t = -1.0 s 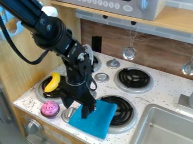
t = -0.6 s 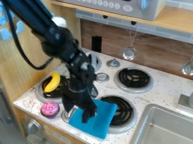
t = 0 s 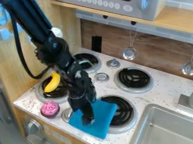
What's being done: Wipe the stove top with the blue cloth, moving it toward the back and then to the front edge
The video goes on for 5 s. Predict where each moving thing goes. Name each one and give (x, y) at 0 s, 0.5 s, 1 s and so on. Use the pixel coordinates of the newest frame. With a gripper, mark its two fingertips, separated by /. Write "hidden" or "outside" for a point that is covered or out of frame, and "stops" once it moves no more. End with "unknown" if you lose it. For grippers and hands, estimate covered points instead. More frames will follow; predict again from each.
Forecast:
blue cloth: (94, 117) (94, 117) (93, 117) (93, 117) (92, 111) (92, 103) (94, 95) (99, 89) (104, 84) (104, 84) (103, 86)
black robot gripper: (78, 116)/(86, 125) (81, 118)/(84, 124) (82, 119)/(86, 124) (84, 119)/(87, 125) (85, 113)/(88, 118) (85, 104)/(87, 109) (89, 97)/(91, 102) (95, 92)/(97, 96) (100, 87)/(102, 90) (100, 87)/(102, 90) (99, 90)/(101, 93)

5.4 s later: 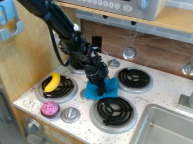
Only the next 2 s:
blue cloth: (101, 88) (95, 94) (91, 98) (92, 105) (93, 117)
black robot gripper: (98, 93)/(100, 96) (93, 99)/(95, 103) (88, 104)/(90, 109) (89, 112)/(92, 116) (90, 126)/(93, 130)

